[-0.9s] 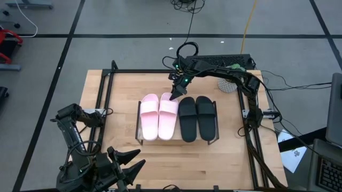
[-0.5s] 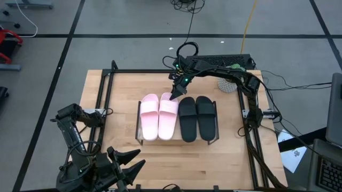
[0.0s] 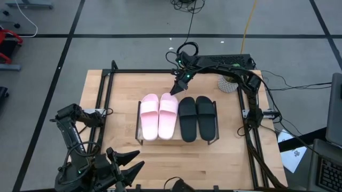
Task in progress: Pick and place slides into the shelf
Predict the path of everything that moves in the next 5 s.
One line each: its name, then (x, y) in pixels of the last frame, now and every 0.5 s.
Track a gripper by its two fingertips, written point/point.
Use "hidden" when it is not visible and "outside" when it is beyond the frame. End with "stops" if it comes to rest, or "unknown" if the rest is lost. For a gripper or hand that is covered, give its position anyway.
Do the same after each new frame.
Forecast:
robot's left gripper: (140, 152)/(144, 162) (140, 152)/(144, 162) (132, 149)/(137, 161) (128, 144)/(134, 157) (127, 150)/(130, 162) (113, 127)/(111, 138) (113, 127)/(108, 137) (124, 121)/(121, 129) (129, 113)/(127, 122) (133, 117)/(130, 125) (134, 117)/(131, 124)
robot's right gripper: (170, 95)/(170, 94) (170, 90)/(169, 88) (180, 75)/(176, 73) (241, 89)/(231, 82) (240, 106)/(233, 98) (237, 110)/(232, 103) (233, 111)/(229, 105) (226, 113)/(222, 108) (222, 112)/(220, 106) (224, 111)/(221, 106) (222, 108)/(220, 102)

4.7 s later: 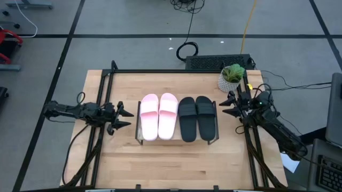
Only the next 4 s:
robot's right gripper: (223, 111)/(220, 106) (221, 106)/(219, 101) (217, 101)/(217, 96) stops

